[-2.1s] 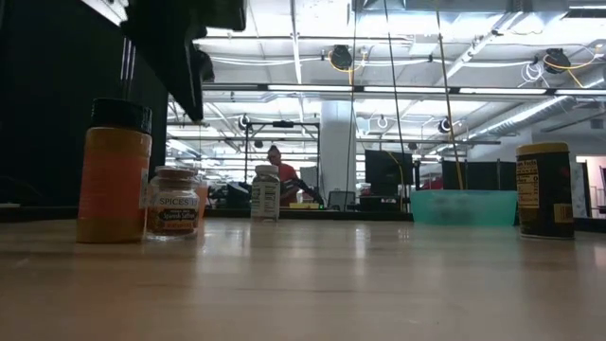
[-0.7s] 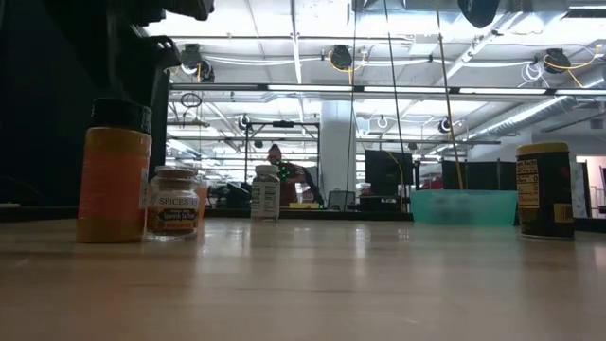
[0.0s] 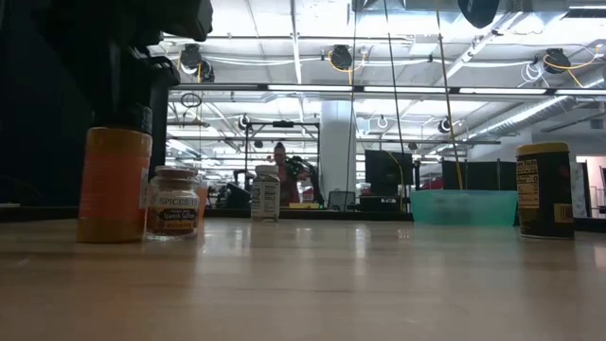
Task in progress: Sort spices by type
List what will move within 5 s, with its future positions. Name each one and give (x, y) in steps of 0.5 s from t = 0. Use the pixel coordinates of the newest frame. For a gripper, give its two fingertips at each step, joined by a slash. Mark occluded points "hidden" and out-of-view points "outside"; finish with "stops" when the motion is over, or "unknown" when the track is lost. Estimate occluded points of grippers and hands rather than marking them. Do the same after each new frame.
orange spice bottle with black cap: (116, 171) (133, 120) (220, 57) (294, 42) (334, 62) (308, 121) (280, 169) stops
small glass saffron jar: (173, 204) (184, 202) (206, 204) (217, 206) stops
robot's left gripper: (139, 138)/(107, 123) (124, 118)/(90, 102) (254, 4)/outside outside outside (307, 75)/(286, 55) (286, 123)/(261, 114) (290, 124)/(259, 113) (264, 46)/(234, 34) (199, 65)/(131, 47) (205, 82)/(119, 55)
robot's right gripper: outside outside outside outside outside/(430, 3) outside/(504, 19) outside/(497, 20) outside/(490, 21) outside/(429, 27) outside/(334, 21) (287, 20)/(289, 54)

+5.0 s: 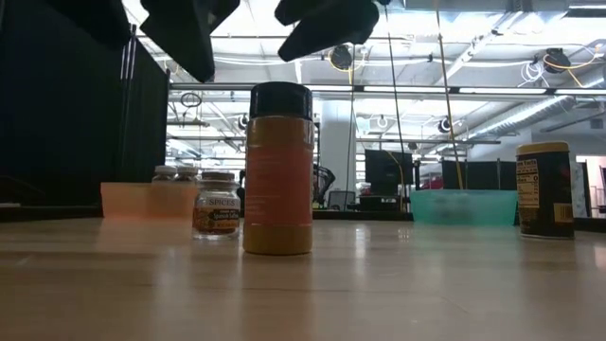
robot's left gripper: (205, 82)/(119, 55) (211, 95)/(135, 73) (204, 104)/(130, 86) (211, 99)/(140, 80) (304, 23)/outside outside outside outside outside outside outside
robot's right gripper: (287, 20)/(289, 54) (269, 55)/(277, 88) (264, 105)/(277, 129) (299, 60)/(299, 88) outside outside outside outside outside outside outside

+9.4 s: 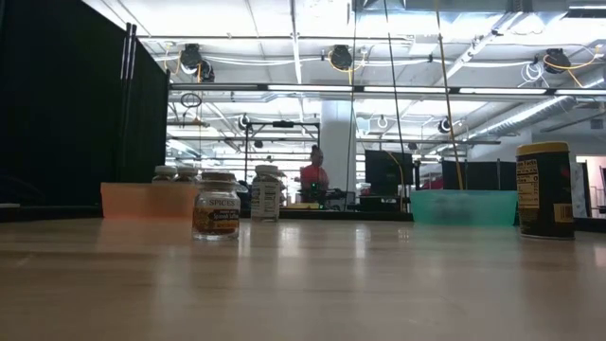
white-labelled bottle with white cap: (265, 194) (265, 194) (265, 194) (265, 194) (265, 194) (265, 194) (265, 194) (265, 194) (265, 194) (266, 201) (267, 207)
robot's left gripper: outside outside outside outside (268, 27)/(263, 24) (257, 117)/(267, 110) (258, 150)/(270, 148) (259, 152)/(276, 149) (260, 161)/(278, 158) (257, 173)/(274, 175) (247, 165)/(248, 163)
robot's right gripper: outside outside outside (360, 4)/(360, 16) (365, 21)/(371, 24) (369, 59)/(378, 58) (370, 59)/(381, 58) (371, 60)/(381, 58) (373, 63)/(384, 61) (374, 64)/(384, 62) (383, 73)/(393, 70)

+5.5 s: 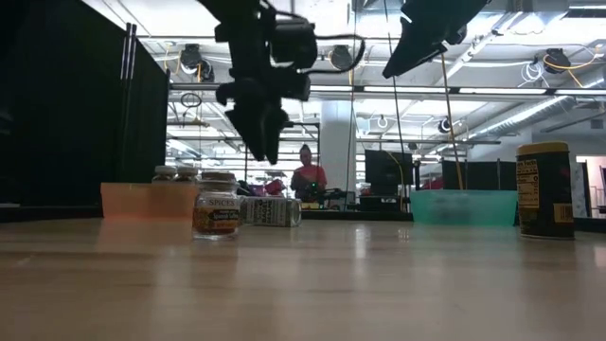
white-labelled bottle with white cap: (267, 211) (266, 211) (265, 211) (268, 162) (305, 45) (317, 25) (317, 19) (335, 17) hidden hidden hidden
robot's left gripper: (272, 164)/(257, 160) (260, 198)/(249, 203) (256, 214)/(244, 220) (258, 169)/(250, 172) (297, 65)/(291, 62) (308, 44)/(304, 41) (311, 38)/(306, 34) (302, 29)/(293, 27) outside outside outside
robot's right gripper: (386, 75)/(395, 73) (392, 81)/(401, 78) (391, 80)/(401, 78) (384, 70)/(392, 69) (352, 10)/(354, 24) (337, 8)/(342, 19) (331, 16)/(333, 21) (350, 31)/(351, 35) outside outside outside

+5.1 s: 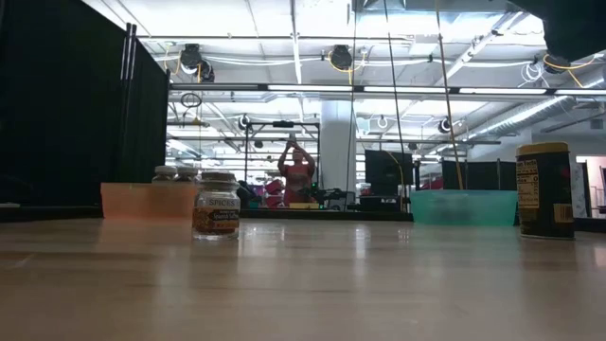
white-labelled bottle with white cap: hidden hidden hidden hidden (253, 37) (183, 95) (156, 119) (148, 141) (141, 154) (144, 166) (142, 190)
robot's left gripper: outside outside outside outside (245, 14)/(262, 12) (179, 83)/(195, 85) (151, 100)/(167, 103) (144, 131)/(161, 134) (137, 142)/(155, 146) (140, 154)/(159, 156) (136, 164)/(159, 169)
robot's right gripper: outside outside outside outside outside/(399, 21) outside/(402, 25) (382, 7)/(400, 31) stops

